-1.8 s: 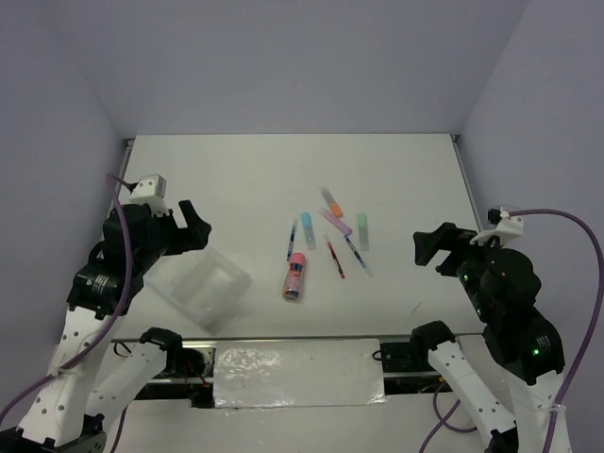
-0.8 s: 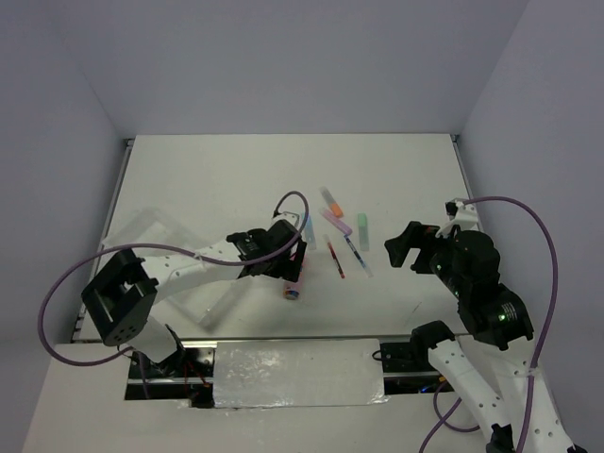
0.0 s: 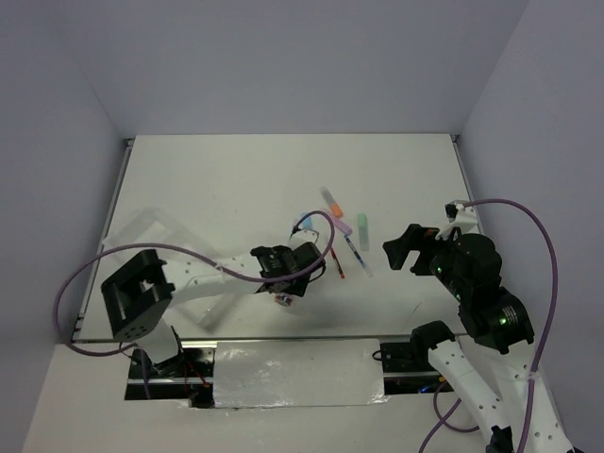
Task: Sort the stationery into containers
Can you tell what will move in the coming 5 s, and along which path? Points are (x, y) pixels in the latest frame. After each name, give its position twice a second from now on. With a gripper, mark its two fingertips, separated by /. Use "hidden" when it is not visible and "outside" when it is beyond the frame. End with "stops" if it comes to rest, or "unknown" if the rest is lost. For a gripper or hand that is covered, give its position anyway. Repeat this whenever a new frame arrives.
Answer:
pink-capped tube of pens: (293, 281) (236, 247) hidden hidden (219, 282) (214, 288) (210, 292) stops
blue highlighter: (309, 230) (309, 230) (309, 230) (309, 230) (309, 230) (309, 230) (309, 230) (309, 230) (310, 233) (298, 235) (279, 237)
robot's left gripper: (283, 278)/(299, 284) (224, 246)/(244, 253) (198, 250)/(217, 256) (198, 253)/(217, 258) (188, 251)/(212, 255) (167, 250)/(205, 250) (176, 228)/(214, 223) (187, 229)/(223, 221) (198, 235)/(233, 230) (251, 231)/(279, 230) (272, 232)/(284, 231)
robot's right gripper: (385, 243)/(416, 244) (383, 243)/(414, 243) (377, 242)/(406, 241) (374, 241)/(403, 239) (375, 241)/(403, 239) (372, 237)/(401, 235) (331, 247)/(353, 245) (304, 226)/(322, 223) (308, 235)/(314, 234) (287, 240)/(292, 238) (277, 245)/(280, 242)

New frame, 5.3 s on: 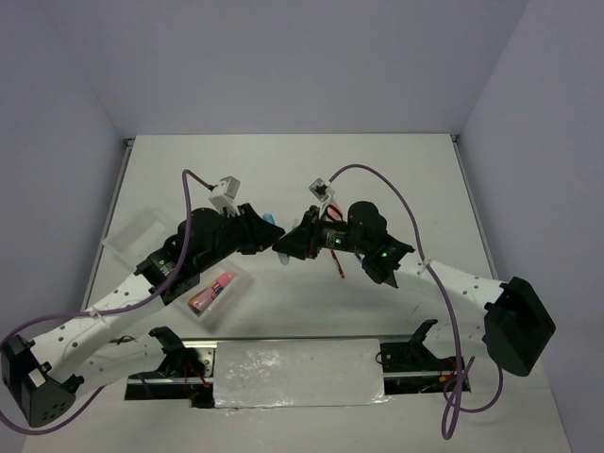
blue highlighter: (276, 239) hidden hidden hidden (173, 269) (173, 269) hidden hidden hidden (172, 268) (172, 268)
orange highlighter: (331, 202) (331, 202) (331, 202) (331, 202) (331, 202) (331, 202) (321, 204) (278, 214) (248, 236) hidden hidden
robot's left gripper: (275, 230)/(282, 229) (173, 233)/(184, 230) (153, 241)/(162, 240) (143, 240)/(173, 237) (152, 243)/(188, 232) (162, 245)/(198, 237) (174, 241)/(207, 234) (222, 227)/(244, 224) (232, 224)/(248, 224) (219, 218)/(223, 217) (146, 232)/(151, 230)
robot's right gripper: (272, 246)/(275, 243) (288, 242)/(307, 237) (307, 236)/(331, 230) (310, 240)/(336, 235) (327, 205)/(349, 204) (327, 205)/(337, 203) (330, 207)/(336, 206) (279, 224)/(285, 220) (250, 241)/(256, 236) (232, 251)/(255, 232) (314, 207)/(345, 201)

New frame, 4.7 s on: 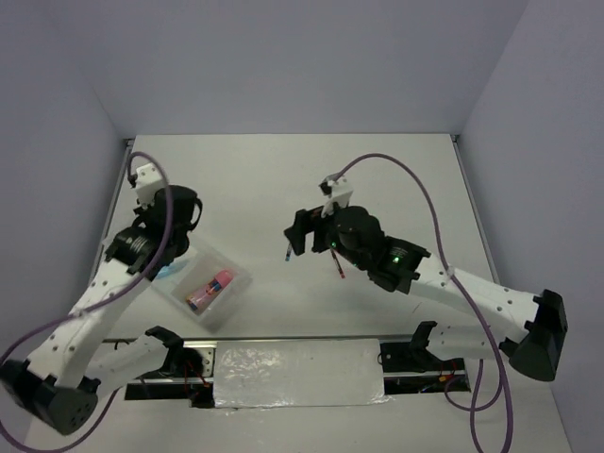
green highlighter: hidden hidden (362, 231) (364, 230) (363, 230) (308, 221) (275, 241) hidden (156, 255) (156, 256) (158, 259)
robot's left gripper: (163, 217)/(169, 214) (141, 238)/(154, 234) (143, 241)/(176, 230) (164, 237)/(198, 231) (175, 236)/(208, 231) (242, 213)/(257, 213) (252, 223)/(263, 225) (253, 227)/(258, 227) (153, 234)/(161, 233) (142, 238)/(150, 237) (148, 240)/(156, 238)
robot's right gripper: (286, 230)/(314, 219) (312, 211)/(342, 205) (324, 203)/(353, 201) (357, 223)/(376, 225) (361, 229)/(368, 230) (290, 224)/(297, 221) (257, 242)/(264, 237) (240, 250)/(266, 229) (306, 245)/(335, 228) (326, 254)/(354, 238) (326, 254)/(354, 238)

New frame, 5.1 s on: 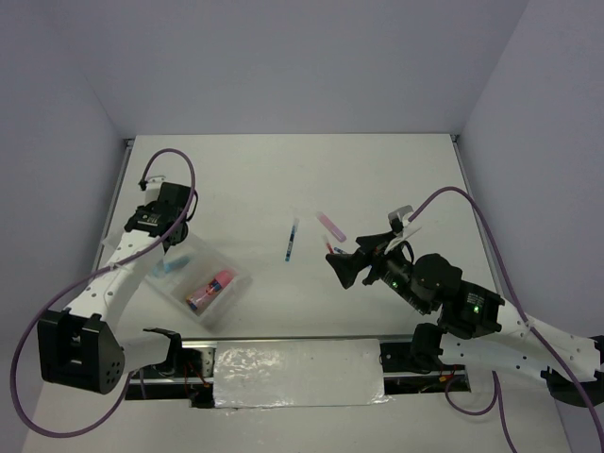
green highlighter: (159, 260) (160, 262) (173, 259) stops
purple highlighter: (331, 226) (331, 226) (331, 226) (331, 226) (331, 226) hidden (245, 238) (234, 234) (174, 245) (170, 265) (172, 270)
robot's left gripper: (148, 239)/(156, 238) (143, 242)/(163, 238) (139, 241)/(168, 234) (143, 238)/(176, 229) (149, 238)/(182, 230) (206, 225)/(232, 222) (236, 216)/(250, 213) (236, 214)/(240, 214) (153, 222)/(159, 221) (140, 236)/(169, 231) (136, 236)/(170, 224)
robot's right gripper: (326, 254)/(354, 238) (327, 255)/(355, 240) (329, 242)/(360, 234) (339, 226)/(357, 223) (333, 234)/(344, 231) (326, 234)/(333, 232) (254, 249)/(260, 245) (235, 253)/(260, 237) (305, 233)/(334, 224) (302, 246)/(330, 238) (285, 241)/(303, 240)

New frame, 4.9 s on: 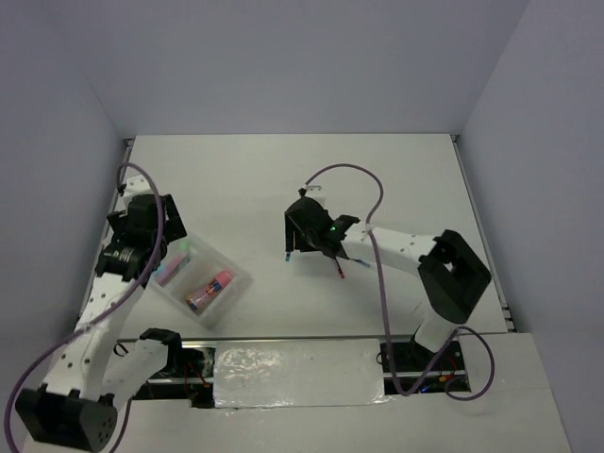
light blue pen: (292, 240) (292, 240) (273, 259) (235, 249) (174, 227) (136, 228) hidden hidden (145, 244) (145, 244) hidden
robot's left gripper: (137, 235)/(171, 223) (140, 237)/(175, 225) (192, 234)/(220, 229) (229, 236)/(242, 230) (181, 211)/(185, 209) (122, 217)/(126, 216) (110, 218)/(114, 217) (106, 231)/(122, 226) (102, 218)/(127, 206) (130, 224)/(165, 211) (141, 229)/(175, 218)
robot's right gripper: (289, 243)/(310, 241) (287, 243)/(293, 243) (277, 261)/(277, 261) (235, 251)/(235, 251) (253, 242)/(277, 233) (307, 236)/(332, 229) (301, 251)/(324, 243) (303, 252)/(327, 244) (312, 253)/(338, 245) (342, 259)/(352, 257) (334, 261)/(343, 259)

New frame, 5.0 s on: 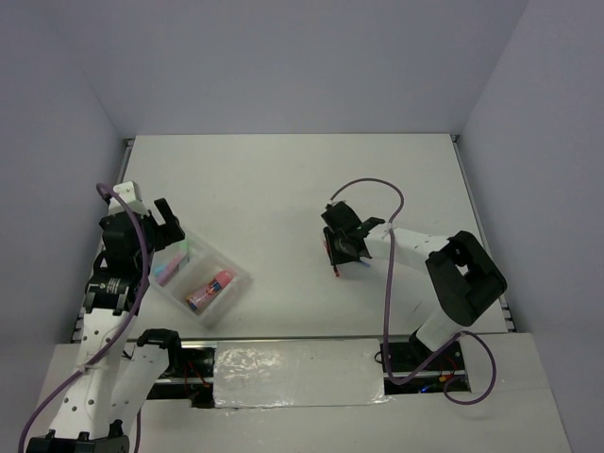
red pen: (330, 256) (328, 255) (327, 255) (289, 269) (236, 257) (182, 229) (142, 218) (130, 225) hidden (127, 239) (139, 245)
robot's left gripper: (141, 229)/(175, 218) (145, 228)/(179, 218) (146, 228)/(180, 218) (191, 227)/(218, 222) (226, 242)/(239, 234) (210, 219)/(213, 218) (119, 222)/(123, 220) (110, 219)/(114, 218) (105, 225)/(111, 222) (102, 231)/(120, 223) (122, 200)/(152, 187)
robot's right gripper: (334, 261)/(343, 259) (328, 259)/(337, 257) (324, 259)/(333, 258) (301, 271)/(301, 271) (232, 251)/(232, 251) (224, 257)/(249, 247) (290, 242)/(317, 234) (301, 251)/(327, 241) (304, 257)/(329, 246) (306, 257)/(331, 246) (323, 252)/(353, 245)

